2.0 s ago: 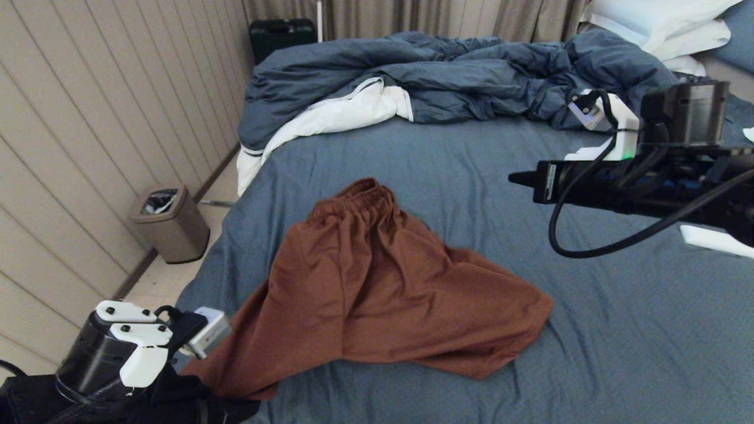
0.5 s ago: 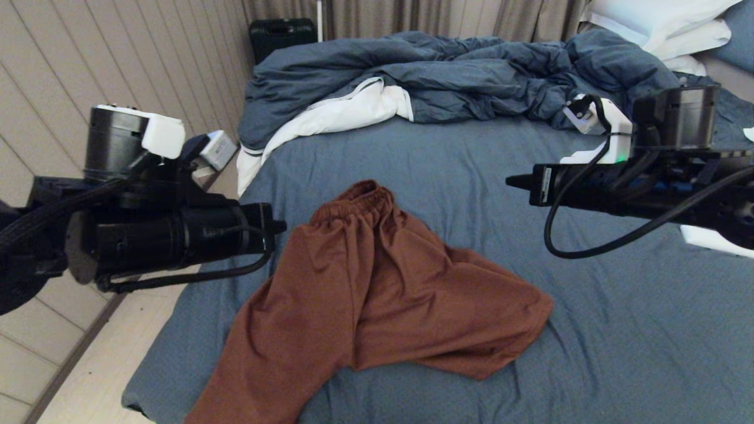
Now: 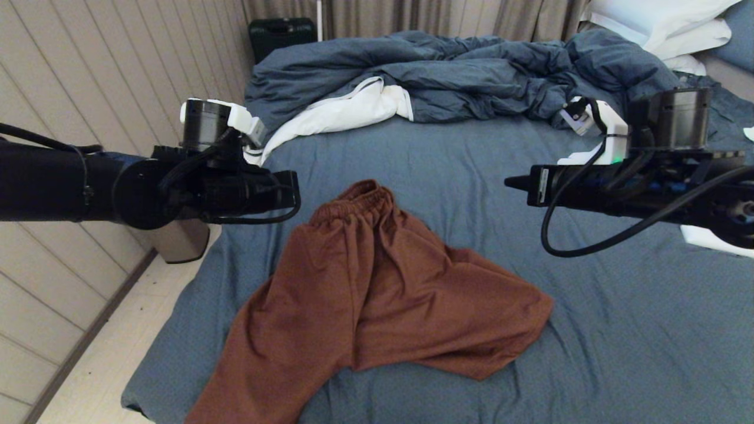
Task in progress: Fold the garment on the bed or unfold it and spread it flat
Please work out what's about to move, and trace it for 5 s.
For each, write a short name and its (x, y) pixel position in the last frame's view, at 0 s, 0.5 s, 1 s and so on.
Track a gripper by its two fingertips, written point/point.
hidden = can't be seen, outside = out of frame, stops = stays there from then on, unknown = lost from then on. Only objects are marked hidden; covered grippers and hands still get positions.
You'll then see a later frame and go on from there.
robot's left gripper: (295, 198)/(296, 198) (289, 206)/(314, 203) (294, 214)/(331, 209) (317, 231)/(360, 228) (319, 234)/(365, 230) (325, 236)/(374, 233) (317, 216)/(367, 212) (325, 229)/(376, 228) (343, 248)/(384, 250) (364, 247)/(365, 247) (339, 206)/(341, 206)
robot's right gripper: (506, 184)/(508, 183) (491, 188)/(518, 187) (484, 189)/(522, 188) (480, 191)/(523, 189) (478, 193)/(523, 191) stops

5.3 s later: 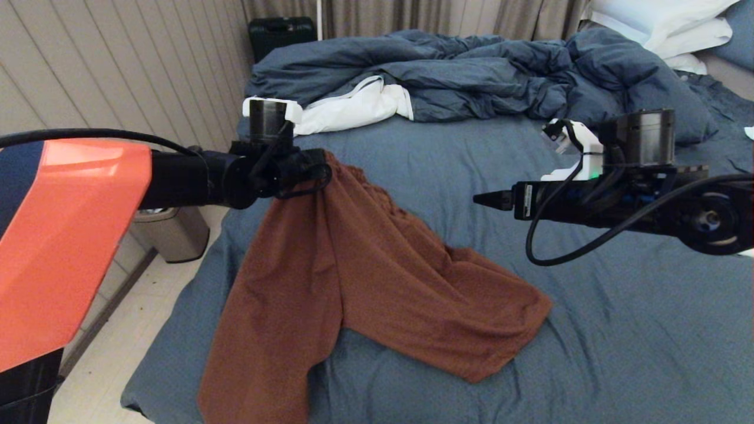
robot's left gripper: (308, 166)/(309, 165) (287, 172)/(289, 172) (279, 179)/(290, 179) (269, 173)/(302, 170) (269, 187)/(296, 185) (220, 262)/(221, 262) (203, 302)/(204, 302) (204, 328)/(205, 328) (215, 330)/(216, 330) (242, 341)/(243, 341) (276, 337)/(277, 337)
robot's right gripper: (475, 200)/(519, 197) (471, 202)/(515, 200) (472, 202)/(516, 200) (472, 202)/(516, 199) (485, 199)/(511, 197) (508, 206)/(510, 206) (544, 245)/(546, 245) (494, 241)/(496, 241) (402, 255)/(404, 255) (358, 283)/(359, 283) (348, 277)/(349, 276)

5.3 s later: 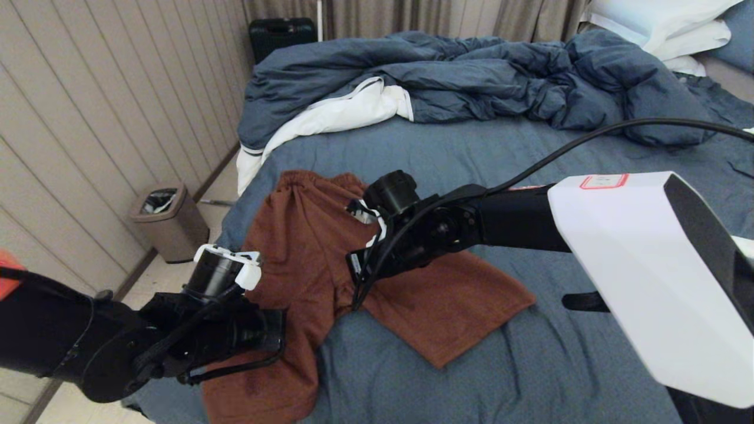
brown shorts: (337, 289) (337, 288) (337, 287) (337, 287) (337, 287) (339, 281) (338, 273) stops
robot's left gripper: (271, 325)/(272, 325) (217, 277)/(218, 276) (202, 257)/(203, 257) (244, 271)/(245, 271) (248, 328)/(249, 328) (244, 324)/(246, 324) (193, 277)/(194, 277) (187, 278)/(188, 278) (169, 289)/(170, 288) (78, 303)/(80, 303) outside
robot's right gripper: (356, 278)/(357, 278) (393, 273)/(395, 273) (422, 261)/(423, 261) (417, 260)/(418, 260) (409, 272)/(410, 272) (412, 281)/(413, 281) (441, 278)/(442, 278) (453, 273)/(454, 272) (474, 268)/(476, 268) (555, 264)/(557, 264) outside

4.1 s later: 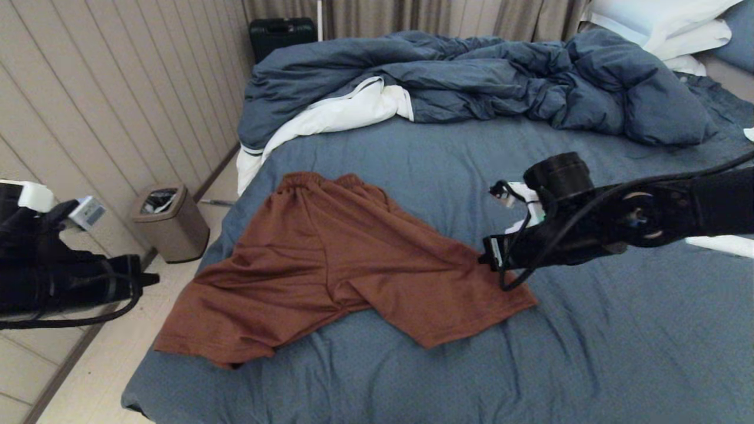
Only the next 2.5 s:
robot's left gripper: (154, 286)/(155, 286) (54, 340)/(56, 339) outside outside outside outside
robot's right gripper: (483, 264)/(484, 264) (604, 280)/(606, 280) outside outside outside outside

